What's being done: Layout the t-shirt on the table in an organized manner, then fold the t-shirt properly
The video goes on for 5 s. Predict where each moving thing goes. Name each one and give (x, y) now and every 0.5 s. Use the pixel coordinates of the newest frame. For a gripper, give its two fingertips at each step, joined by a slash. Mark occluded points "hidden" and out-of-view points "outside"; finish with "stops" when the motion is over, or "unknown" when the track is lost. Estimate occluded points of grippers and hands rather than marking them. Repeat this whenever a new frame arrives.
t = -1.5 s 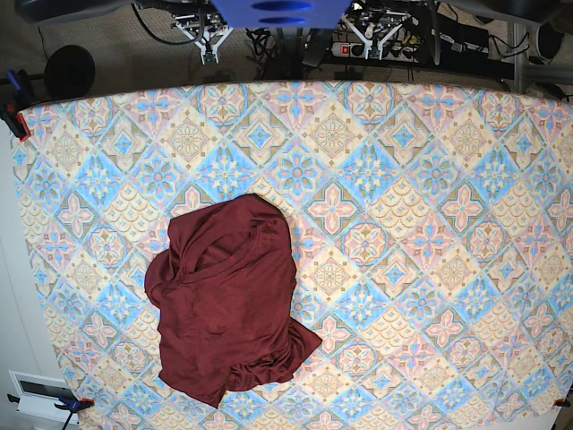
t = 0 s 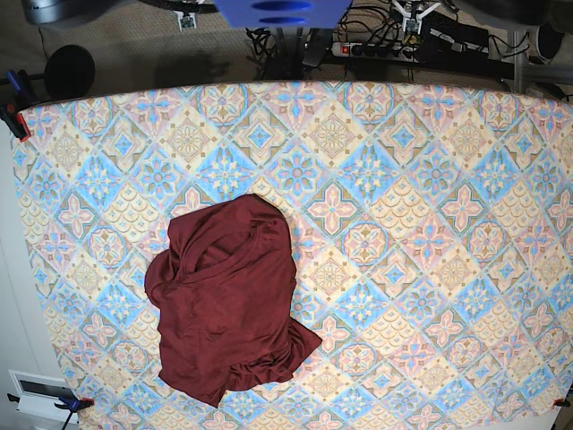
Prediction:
maroon t-shirt: (227, 300) (227, 300) (227, 300) (227, 300) (227, 300) (227, 300) (227, 302) (227, 306) (225, 309) (210, 299) (179, 279)
robot's left gripper: (404, 10)/(403, 10) (404, 32)/(403, 32) (399, 72)/(398, 72) (400, 132)/(399, 132) (375, 166)/(374, 165) (360, 163)/(354, 161) (363, 164)/(351, 160) (365, 164)/(352, 160) (363, 166)/(350, 163) (349, 213)/(336, 209) (294, 253)/(283, 247)
robot's right gripper: outside (198, 6)/(198, 6) (180, 57)/(180, 57) (212, 105)/(212, 105) (237, 180)/(227, 184) (251, 200)/(236, 205) (261, 208)/(243, 216) (256, 211)/(255, 212) (198, 216)/(196, 216) (93, 202)/(92, 202) (44, 184)/(43, 183)

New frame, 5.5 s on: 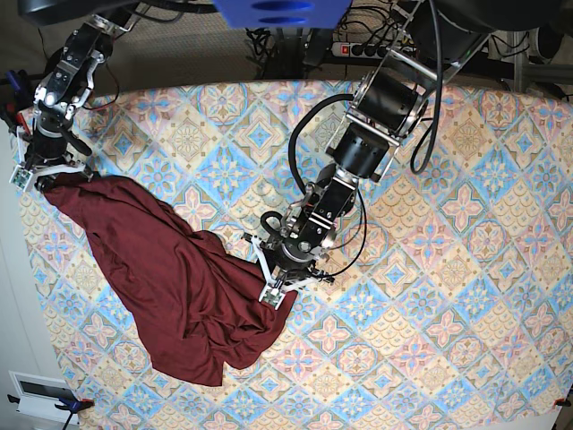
maroon t-shirt: (179, 279) (179, 279) (180, 279) (183, 278) (187, 266) (187, 264) (186, 262) (186, 263) (186, 261) (185, 256) (214, 264)
robot's left gripper: (269, 282)/(258, 275) (278, 285)/(262, 276) (230, 251)/(230, 251) (223, 217)/(223, 217) (206, 249)/(202, 245) (189, 208)/(182, 190) (171, 194)/(162, 177) (160, 192)/(149, 176) (149, 190)/(137, 176) (151, 148)/(143, 132) (146, 211)/(144, 209)
robot's right gripper: (48, 185)/(47, 185) (55, 190)/(54, 189) (53, 191)/(52, 191) (85, 164)/(84, 164) (149, 104)/(148, 105) (159, 92)/(158, 93) (154, 111)/(153, 112) (145, 141)/(144, 142) (135, 142)/(120, 150) (109, 148)/(94, 154) (109, 148)/(94, 154)

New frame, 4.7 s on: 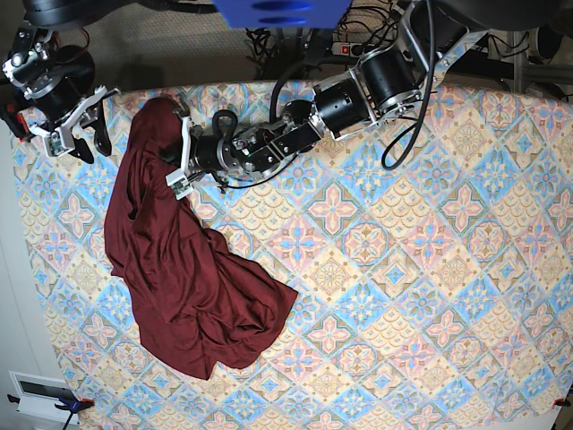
maroon t-shirt: (185, 258) (238, 268) (291, 279) (325, 279) (321, 262) (311, 247) (311, 245) (310, 244) (322, 232) (341, 218) (345, 216)
robot's left gripper: (151, 154)/(150, 152) (190, 230)/(189, 229) (384, 296)/(382, 295) (416, 260)/(414, 259) (253, 171)/(252, 170) (269, 181)/(255, 161) (370, 247)/(341, 232) (378, 210)/(361, 198) (420, 203)/(418, 202) (453, 153)/(451, 152) (443, 149)/(441, 148)
robot's right gripper: (109, 147)/(95, 153) (110, 148)/(95, 154) (137, 142)/(124, 149) (159, 155)/(147, 162) (144, 158)/(131, 164) (139, 159)/(126, 165) (201, 154)/(189, 163) (223, 185)/(213, 194) (227, 186)/(217, 194) (264, 158)/(253, 171) (292, 160)/(280, 177)

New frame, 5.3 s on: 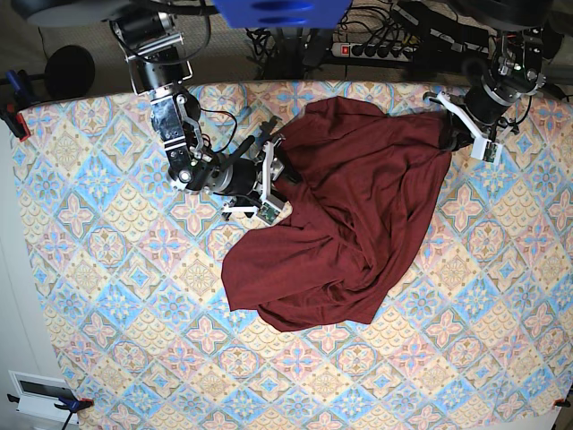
maroon t-shirt: (346, 217) (341, 222) (334, 225) (334, 225) (336, 225) (336, 225) (336, 225) (336, 225) (336, 225) (335, 224) (319, 228)
robot's left gripper: (441, 148)/(439, 147) (441, 149)/(439, 148) (423, 140)/(421, 139) (371, 128)/(361, 124) (437, 157)/(425, 155) (484, 170)/(472, 171) (487, 168)/(475, 170) (487, 168)/(475, 169) (487, 168)/(475, 169) (487, 168)/(476, 170) (490, 172)/(478, 174)
robot's right gripper: (292, 177)/(279, 193) (286, 186)/(282, 190) (176, 258)/(176, 258) (127, 266)/(126, 266) (257, 225)/(249, 232) (301, 241)/(292, 248) (307, 235)/(291, 248) (332, 234)/(316, 246) (323, 234)/(307, 243) (317, 235)/(316, 235) (227, 277)/(227, 277)

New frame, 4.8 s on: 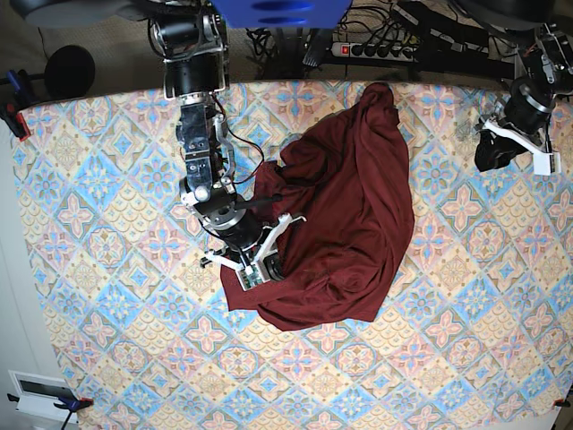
maroon t-shirt: (332, 223) (292, 236) (265, 248) (258, 250) (258, 250) (258, 250) (256, 249) (255, 247) (254, 244) stops
robot's left gripper: (489, 167)/(477, 168) (491, 178)/(479, 180) (485, 188)/(472, 189) (449, 243)/(435, 242) (389, 260)/(376, 258) (386, 263)/(374, 263) (369, 253)/(368, 253) (415, 190)/(414, 189) (434, 141)/(432, 141) (463, 165)/(442, 164) (464, 178)/(444, 178)
robot's right gripper: (272, 272)/(271, 273) (134, 304)/(133, 304) (85, 331)/(82, 330) (134, 274)/(123, 276) (165, 236)/(153, 241) (167, 237)/(154, 242) (166, 237)/(154, 242) (168, 237)/(155, 242) (185, 232)/(173, 238) (192, 225)/(180, 230) (174, 217)/(157, 219)

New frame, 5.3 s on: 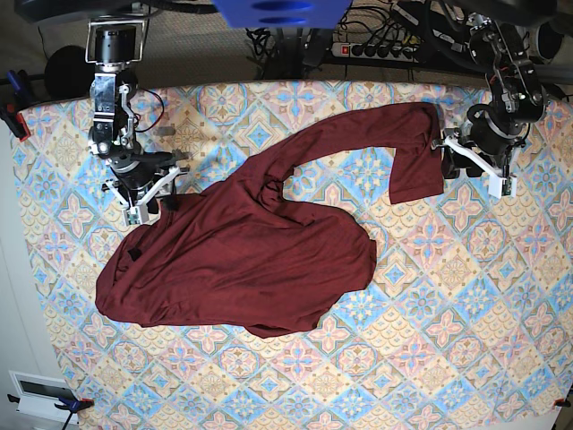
maroon t-shirt: (256, 241) (252, 239) (239, 235) (225, 230) (219, 228) (231, 227) (250, 224) stops
robot's left gripper: (464, 176)/(444, 176) (465, 182)/(444, 182) (470, 227)/(449, 228) (428, 238)/(411, 243) (355, 245)/(337, 245) (394, 247)/(393, 247) (445, 228)/(444, 228) (474, 206)/(457, 206) (454, 229)/(438, 231) (402, 237)/(394, 236) (467, 271)/(466, 271)
robot's right gripper: (175, 203)/(161, 205) (138, 210)/(137, 210) (85, 185)/(84, 185) (63, 165)/(62, 165) (60, 161)/(59, 161) (57, 183)/(56, 182) (68, 174)/(67, 174) (80, 177)/(79, 177) (57, 173)/(56, 172) (56, 177)/(55, 177) (70, 182)/(69, 182)

